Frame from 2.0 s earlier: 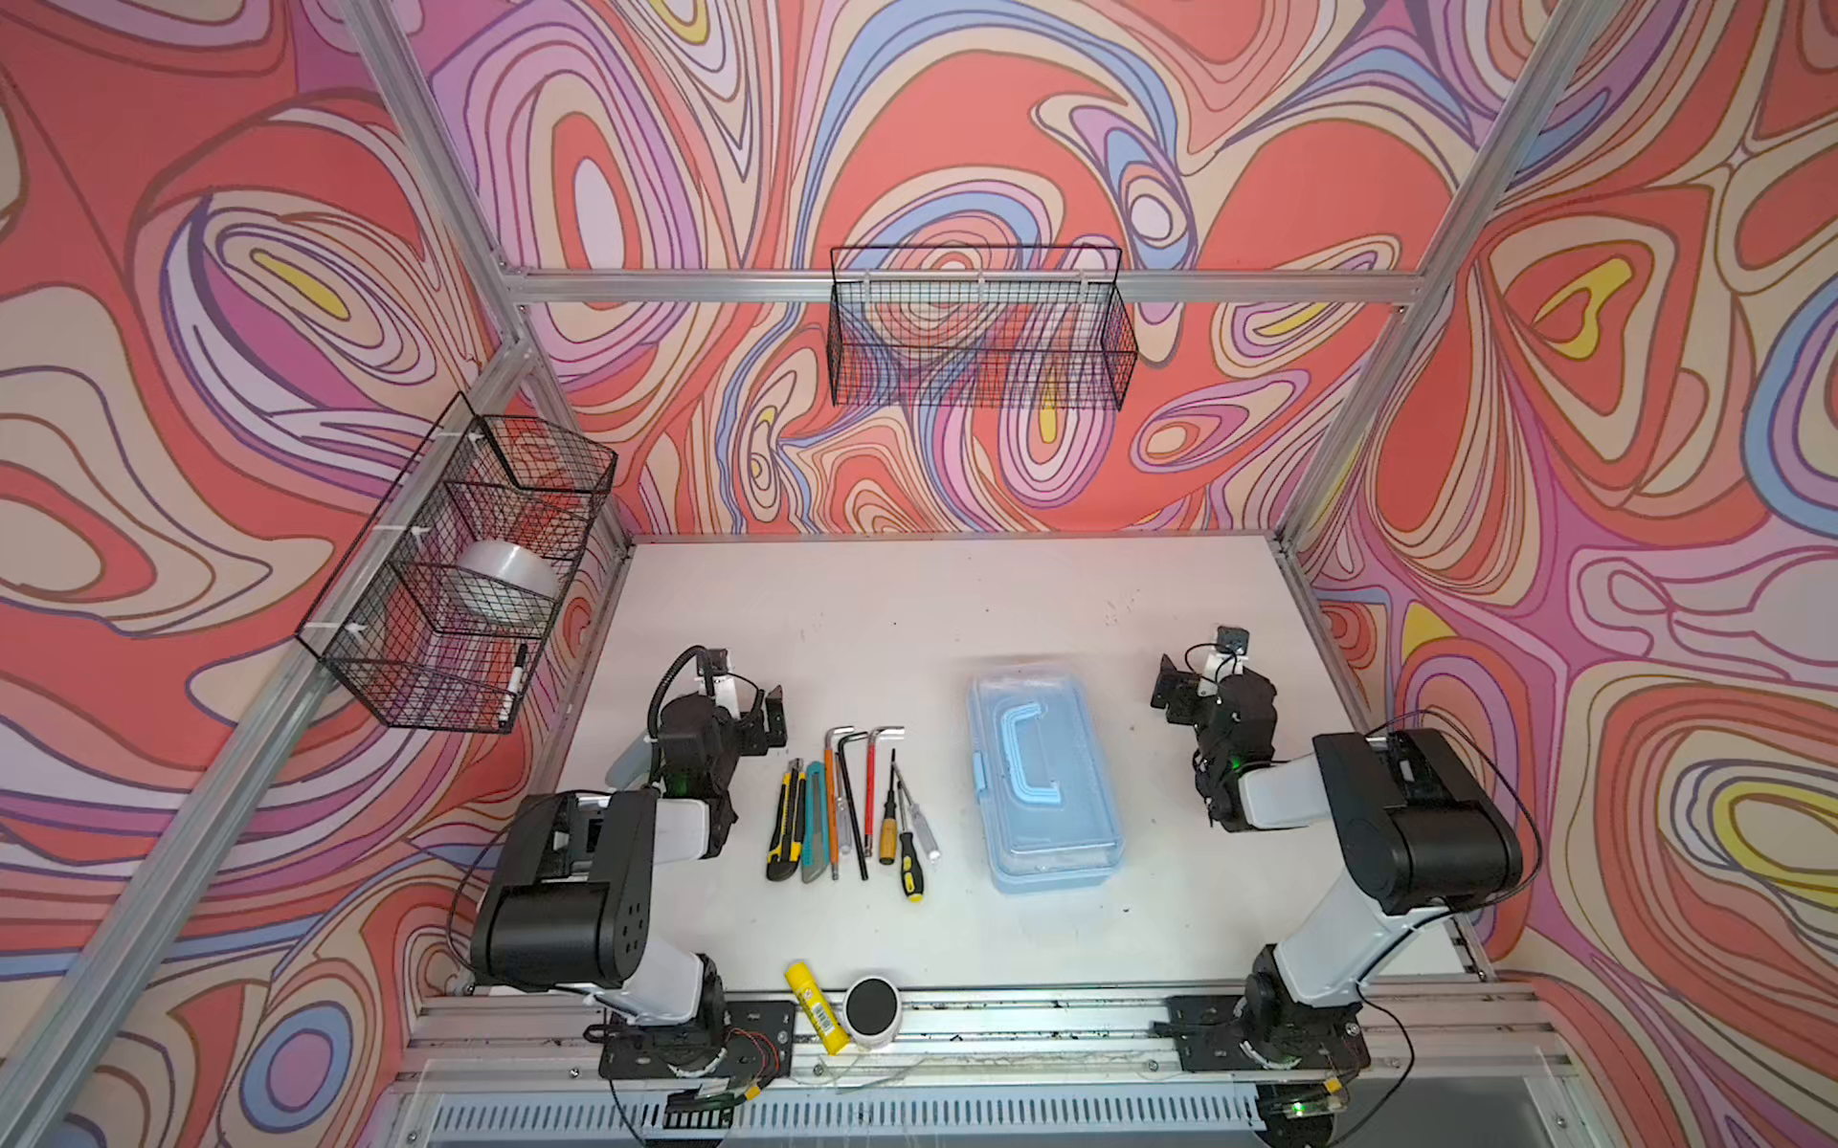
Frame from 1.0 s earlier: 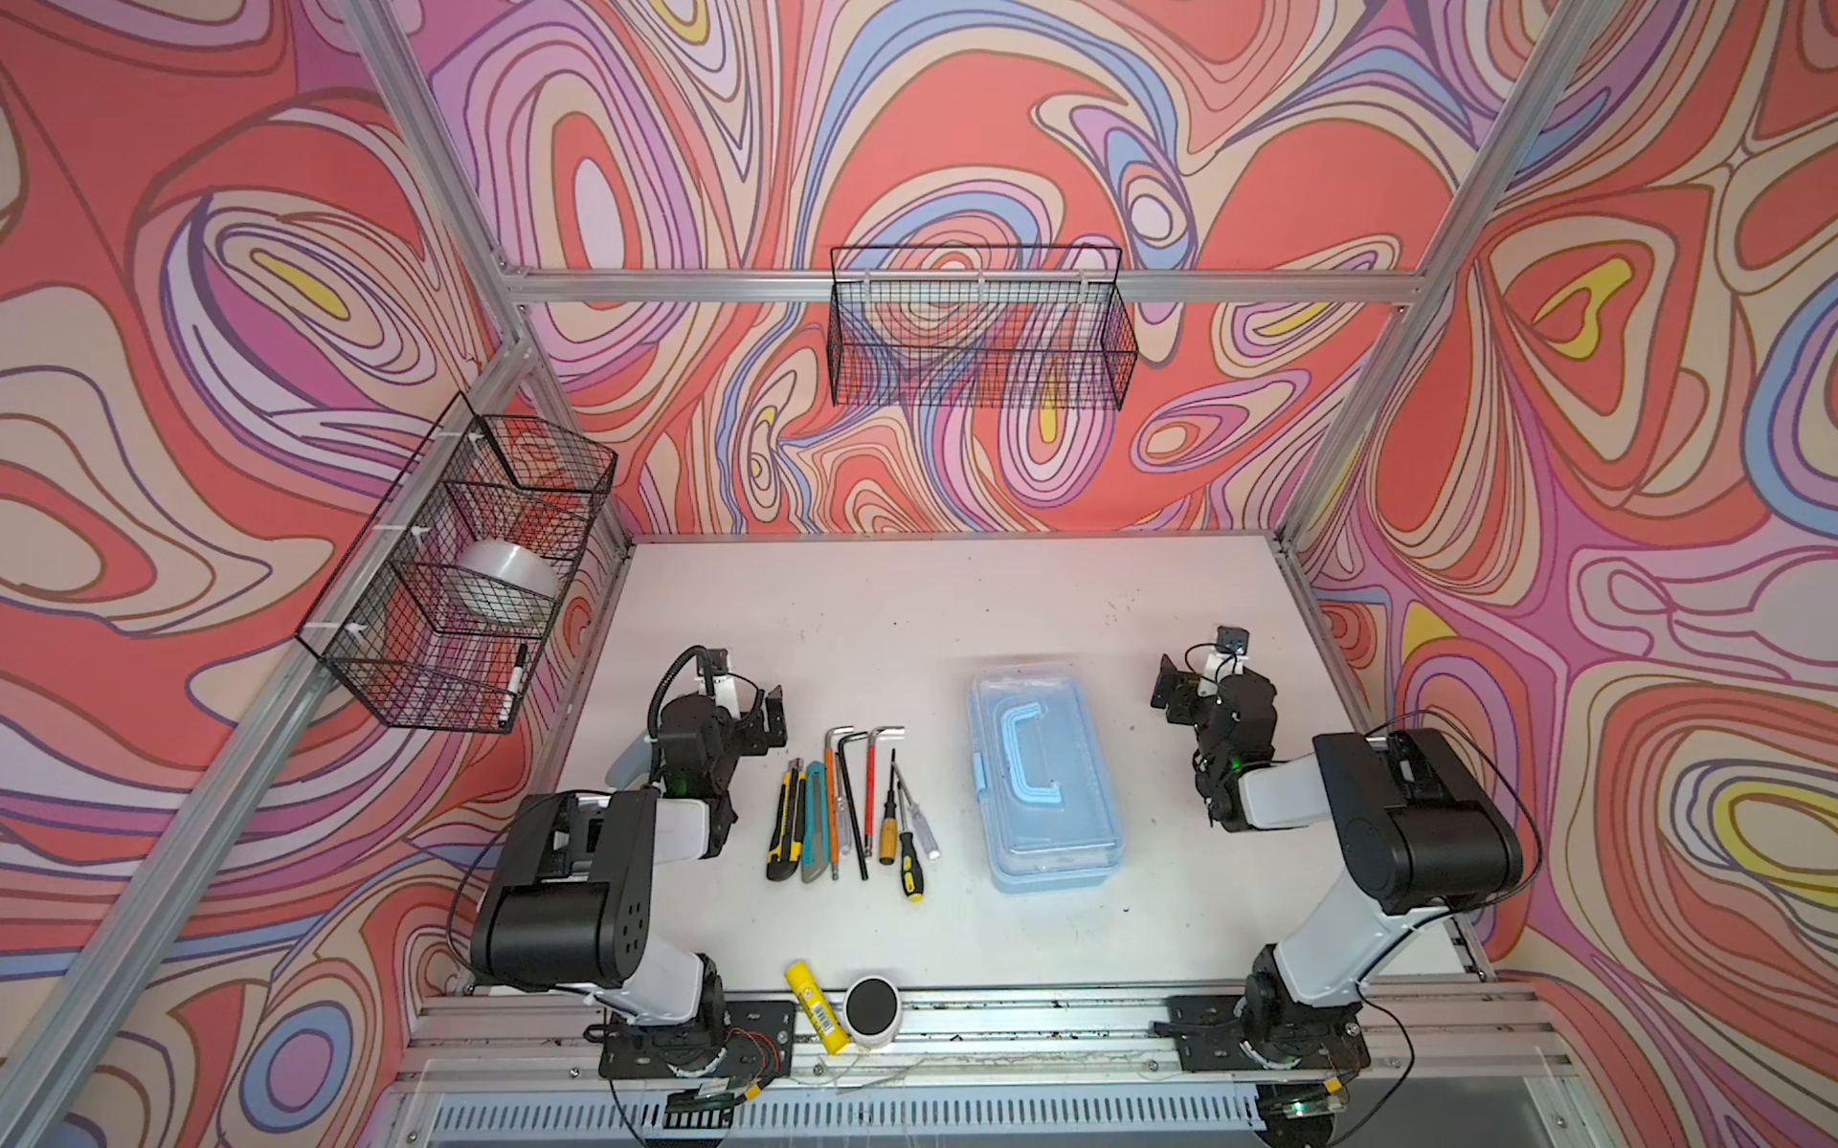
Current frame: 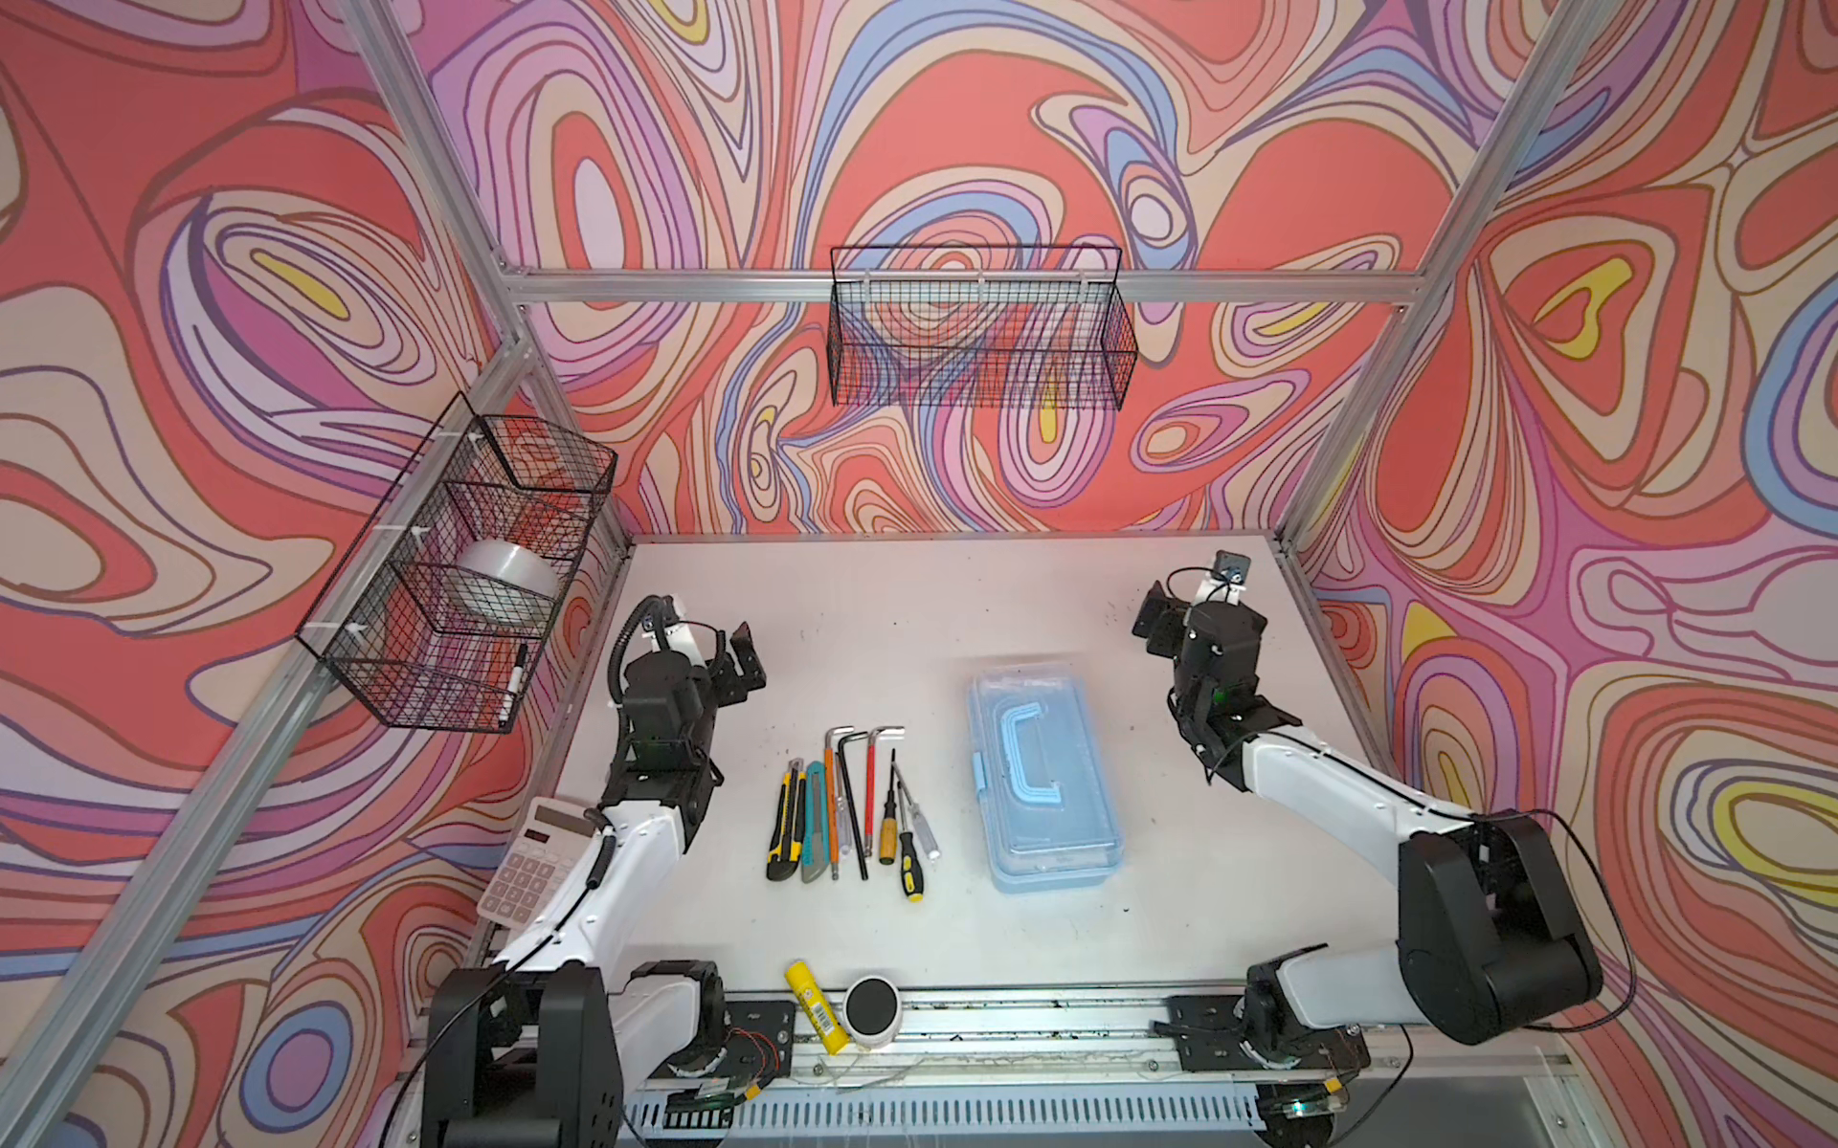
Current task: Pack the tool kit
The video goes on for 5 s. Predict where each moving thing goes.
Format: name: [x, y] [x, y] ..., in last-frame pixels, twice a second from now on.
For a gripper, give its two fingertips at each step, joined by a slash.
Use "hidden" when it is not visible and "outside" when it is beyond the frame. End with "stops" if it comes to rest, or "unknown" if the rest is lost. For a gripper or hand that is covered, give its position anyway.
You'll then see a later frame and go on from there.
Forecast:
blue toolbox with clear lid: [1043, 772] [1043, 772] [1043, 772] [1043, 772] [1043, 772] [1043, 767] [1043, 758] [1043, 750] [1017, 729] stops
robot's left gripper: [672, 645]/[745, 628] [802, 682]/[866, 675] [893, 755]/[943, 754] [914, 757]/[960, 754] [929, 750]/[975, 748] [942, 748]/[985, 743] [953, 749]/[995, 744] [952, 736]/[994, 735] [944, 740]/[977, 734] [939, 728]/[967, 718] [937, 715]/[969, 709]
robot's right gripper: [1155, 586]/[1227, 602] [1043, 643]/[1101, 646] [1016, 703]/[1048, 708] [1002, 744]/[1033, 748] [994, 755]/[1022, 759] [1002, 734]/[1019, 746] [1003, 737]/[1012, 745] [1009, 711]/[1012, 716] [1016, 677]/[1014, 683] stops

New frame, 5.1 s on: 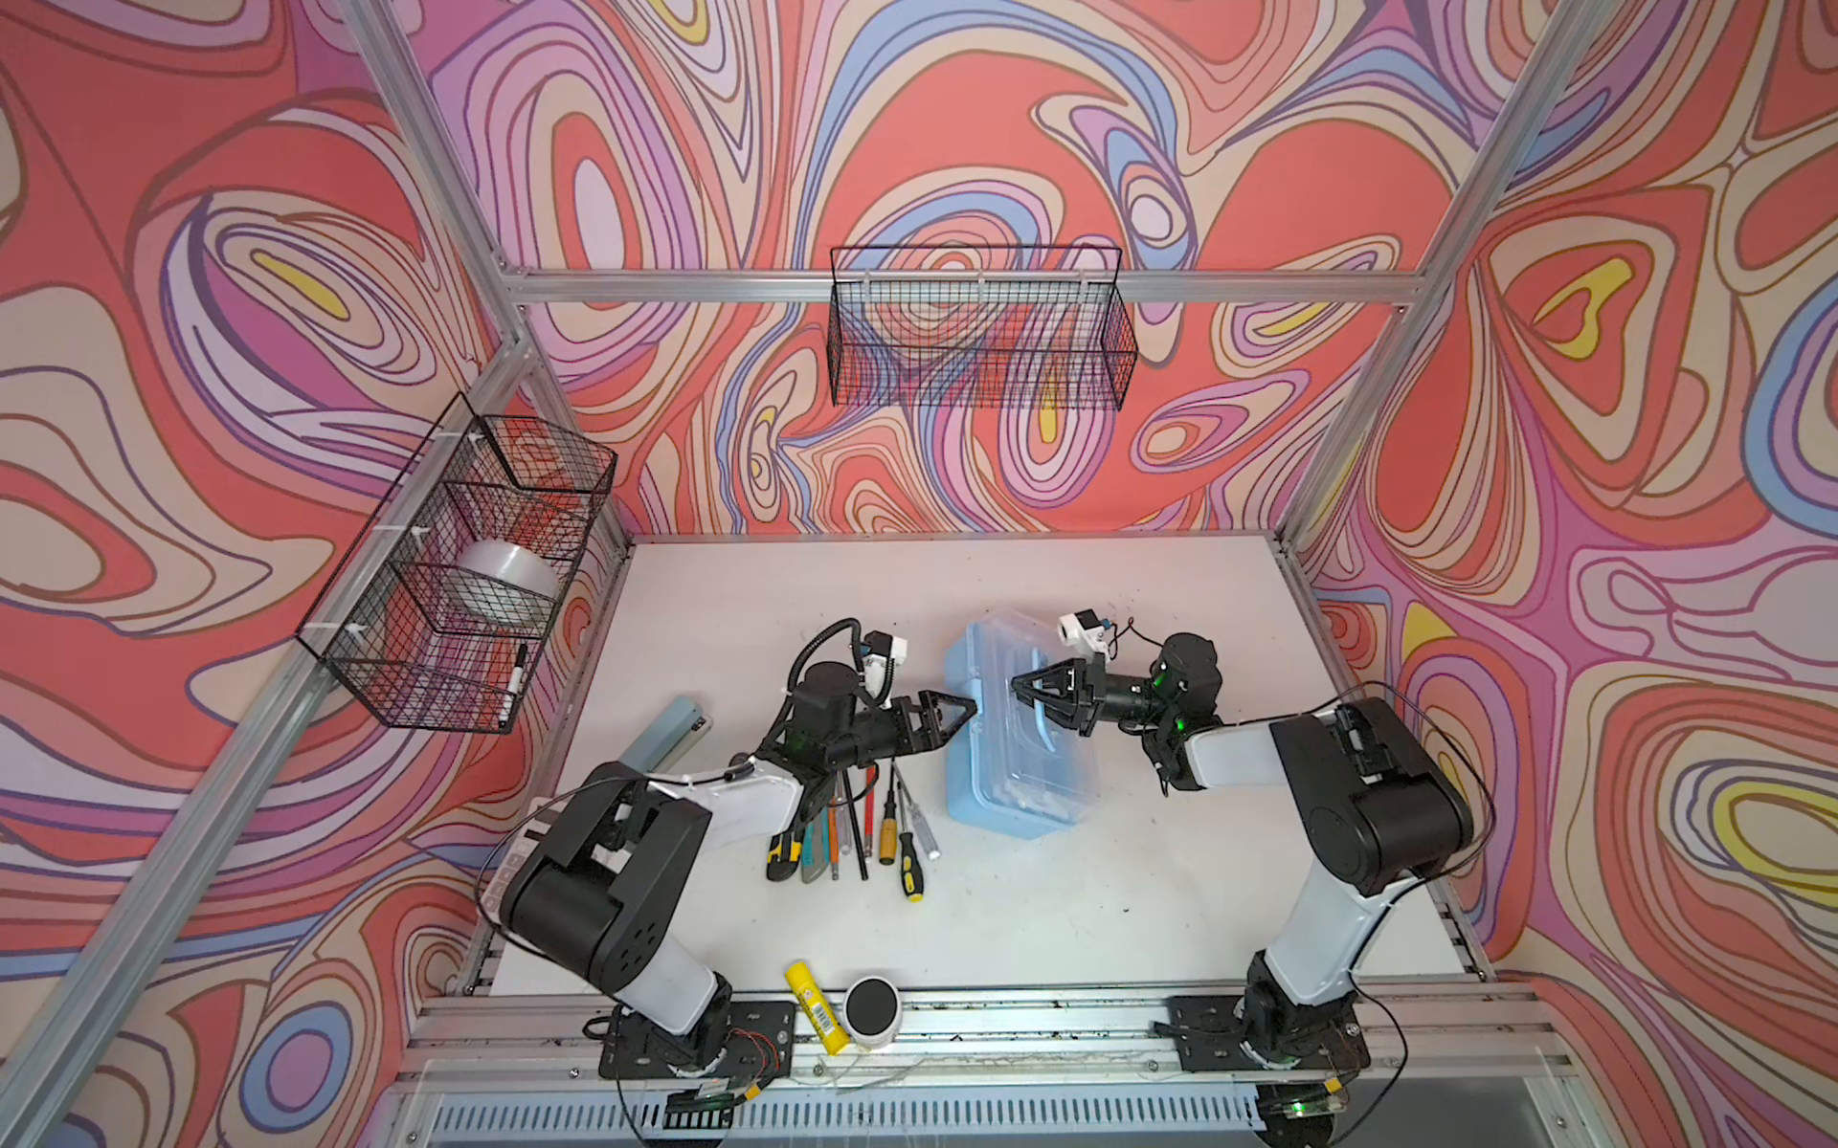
robot's left gripper: [942, 714]/[973, 708] [965, 682]/[987, 676] [949, 713]/[975, 707] [964, 703]/[976, 690] [965, 711]/[973, 691] [902, 688]/[928, 675] [892, 707]/[928, 696] [923, 703]/[957, 693] [950, 690]/[979, 677] [975, 680]/[997, 663] [981, 677]/[1001, 658]

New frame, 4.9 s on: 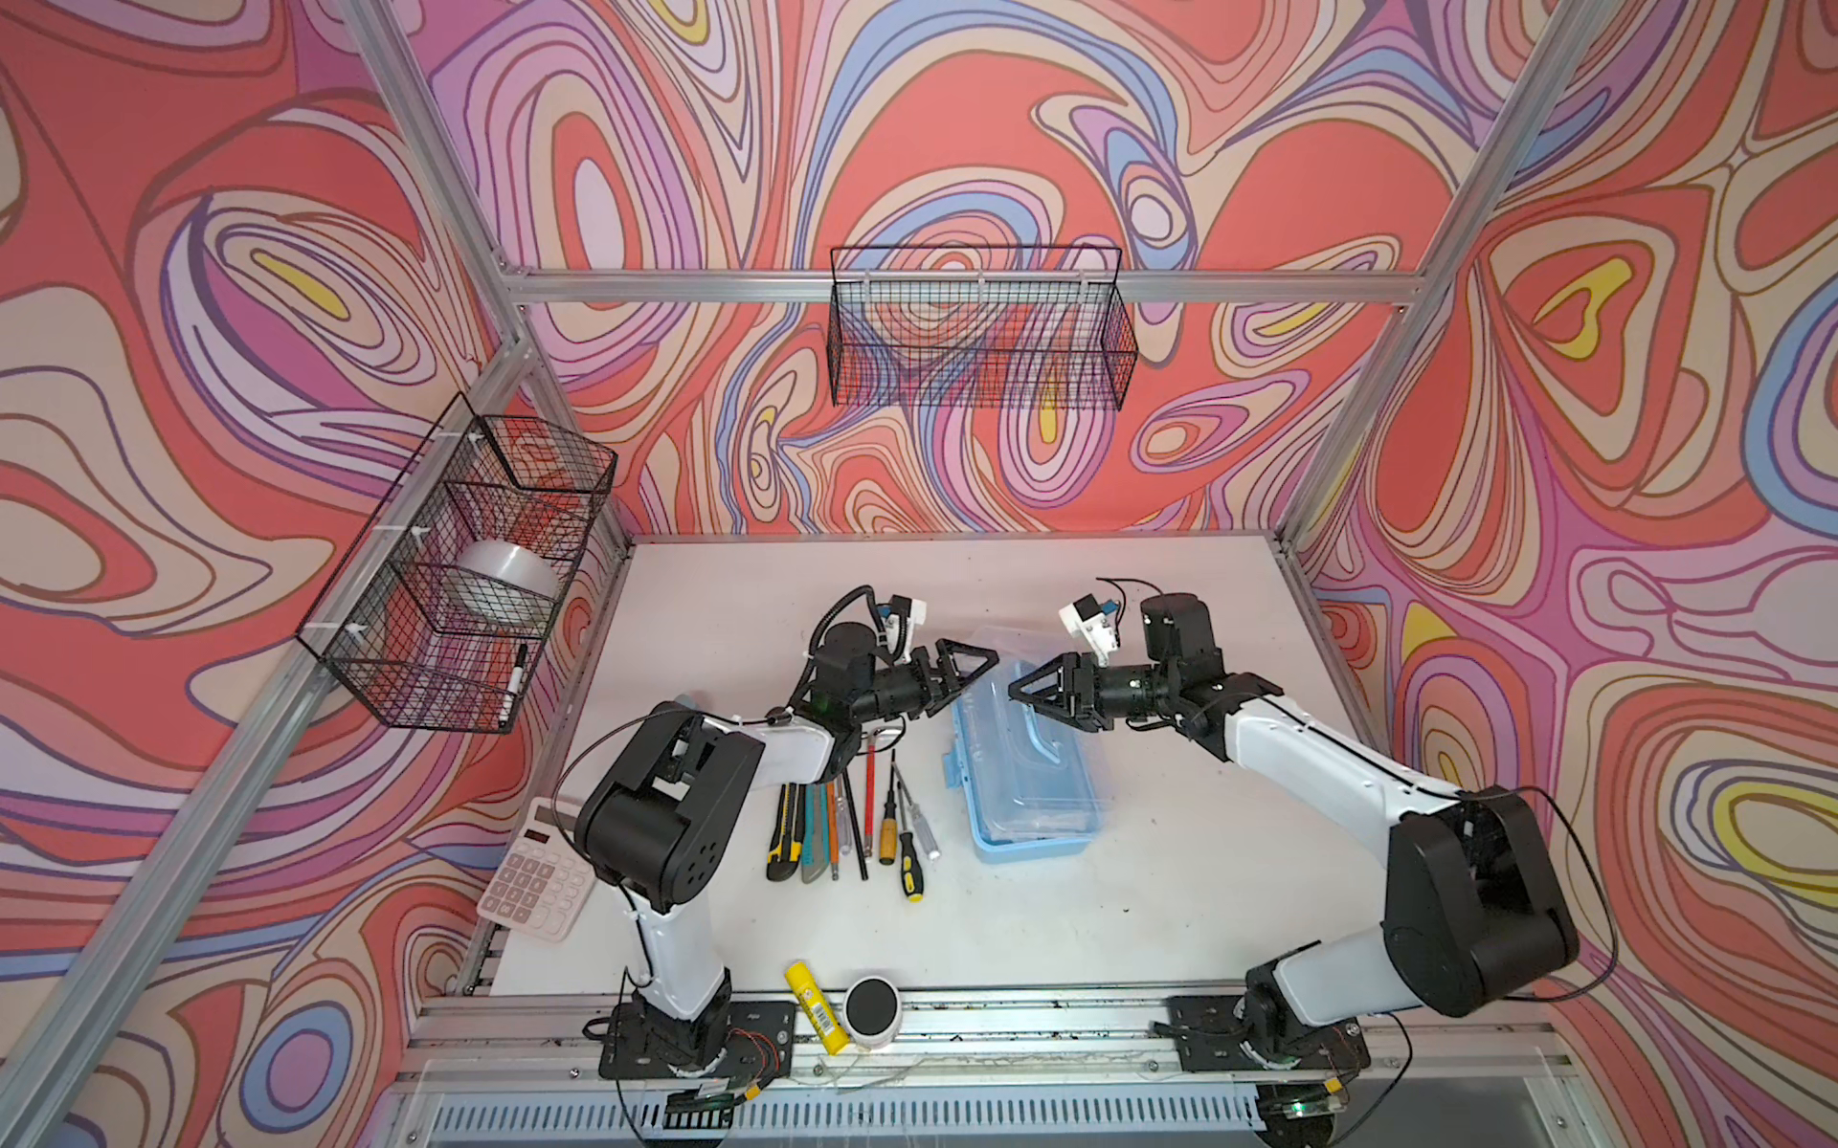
blue toolbox with clear lid: [1025, 746] [1043, 749] [1071, 752] stops
red hex key: [873, 786] [873, 786] [873, 786] [873, 786] [873, 786] [873, 786] [873, 786] [873, 786] [871, 784] [887, 738] [947, 754]
robot's left gripper: [977, 678]/[997, 660] [1026, 653]/[1049, 637] [1100, 620]/[1129, 609] [994, 639]/[1054, 639] [851, 730]/[911, 733] [849, 752]/[878, 752] [857, 765]/[880, 766] [864, 770]/[877, 770] [871, 766]/[873, 766] [881, 711]/[883, 710] [949, 738]/[951, 737]
robot's right gripper: [1011, 689]/[1026, 702] [1102, 664]/[1131, 676] [1179, 675]/[1218, 693] [1161, 681]/[1191, 694] [1031, 711]/[1061, 710] [1020, 718]/[1050, 719] [1025, 722]/[1055, 723] stops

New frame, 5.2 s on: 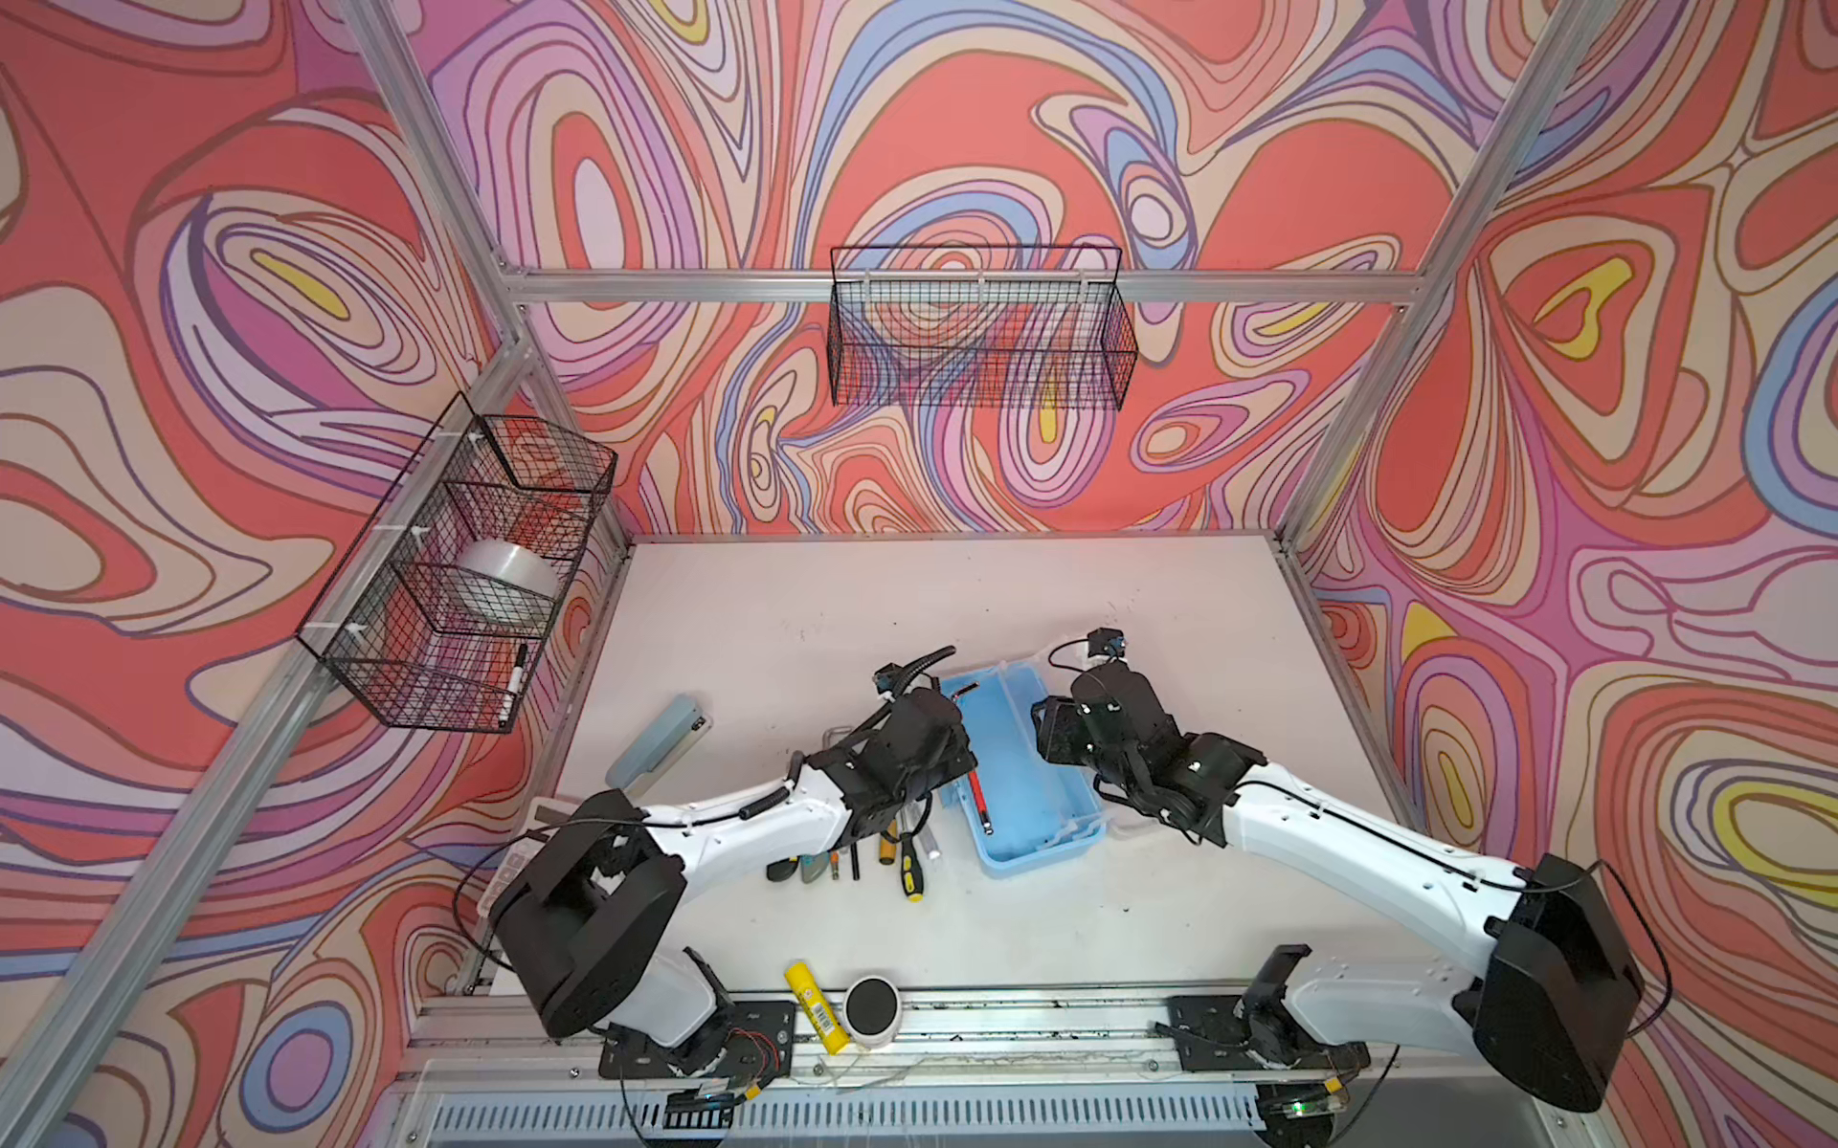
robot's left gripper: [961, 739]/[962, 738] [977, 738]/[983, 735] [964, 733]/[981, 728] [913, 726]/[944, 722] [927, 722]/[956, 720] [933, 687]/[953, 685] [942, 658]/[964, 658] [848, 740]/[876, 740] [839, 761]/[858, 761] [843, 772]/[852, 771] [859, 763]/[861, 763]

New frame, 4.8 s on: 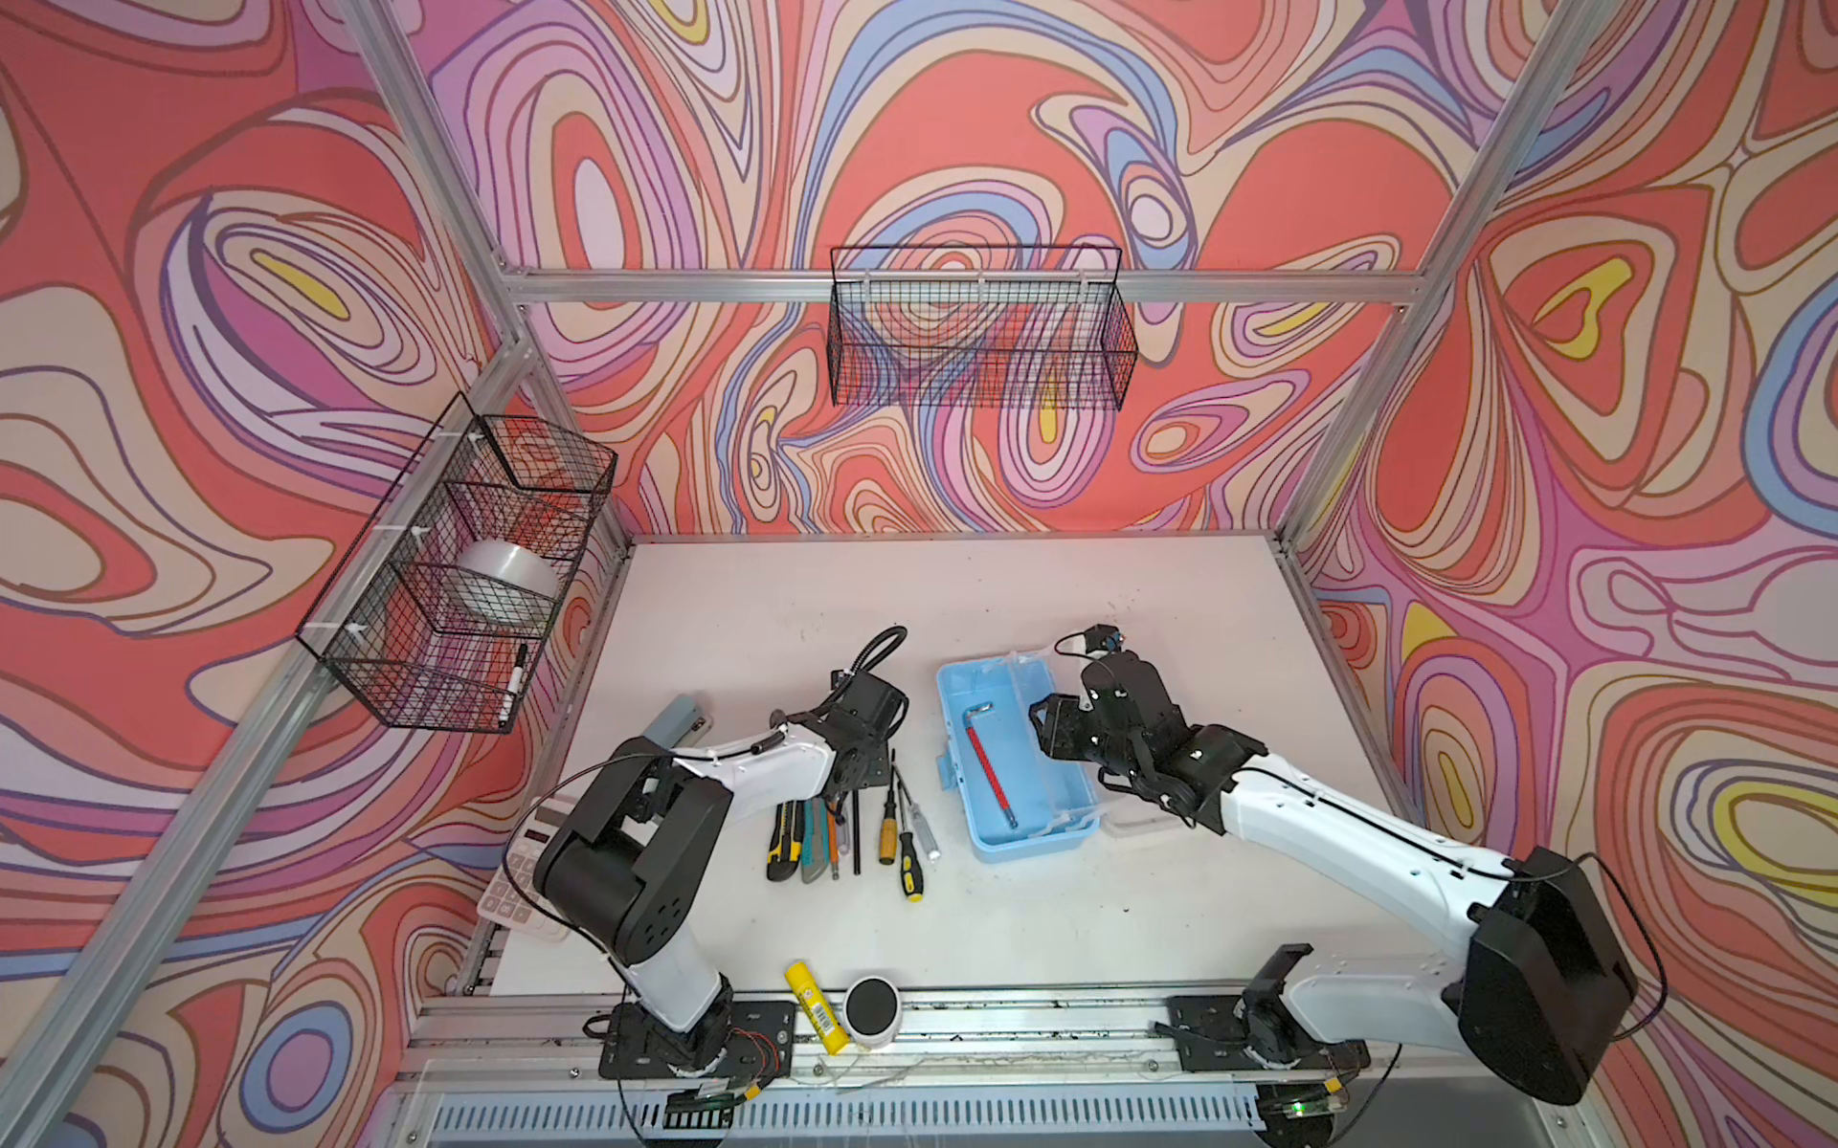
black hex key: [856, 798] [902, 758] [943, 739] [973, 748] [981, 757] stops
robot's left gripper: [854, 764]/[855, 764] [870, 727]/[872, 727] [959, 714]/[961, 713] [975, 719]/[977, 718] [967, 720]/[968, 719] [965, 719]/[970, 718] [965, 719]/[972, 717] [956, 716]/[966, 715] [842, 721]/[852, 719] [832, 759]/[836, 758] [823, 767]/[832, 765]

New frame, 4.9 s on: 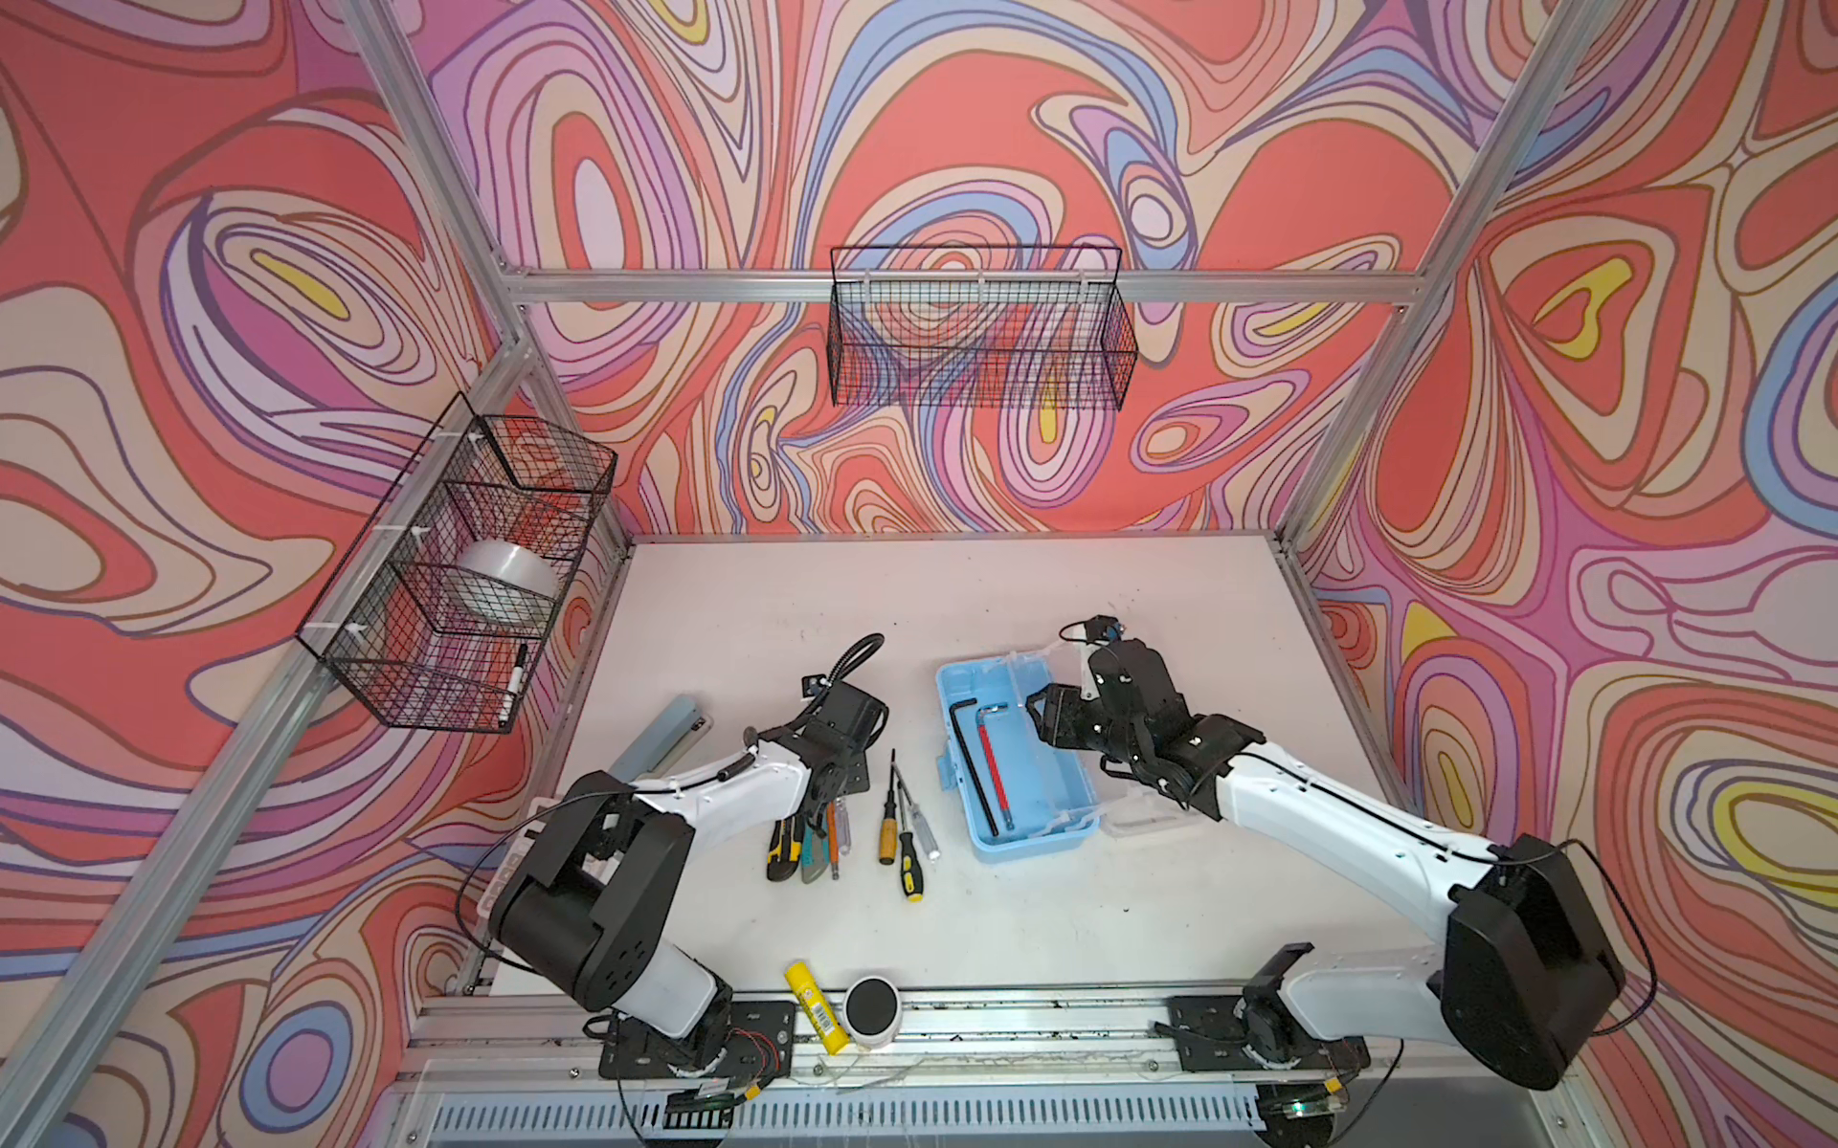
orange hex key: [833, 798] [833, 798] [833, 797] [862, 764] [918, 732] [985, 766] stops
robot's left gripper: [824, 767]/[833, 766] [822, 772]/[830, 771] [825, 772]/[829, 771] [828, 750]/[830, 750] [931, 701]/[933, 700] [975, 708]/[977, 707] [973, 724]/[975, 723] [972, 724]/[978, 722] [970, 722]/[979, 718] [964, 709]/[975, 707] [859, 712]/[884, 712]

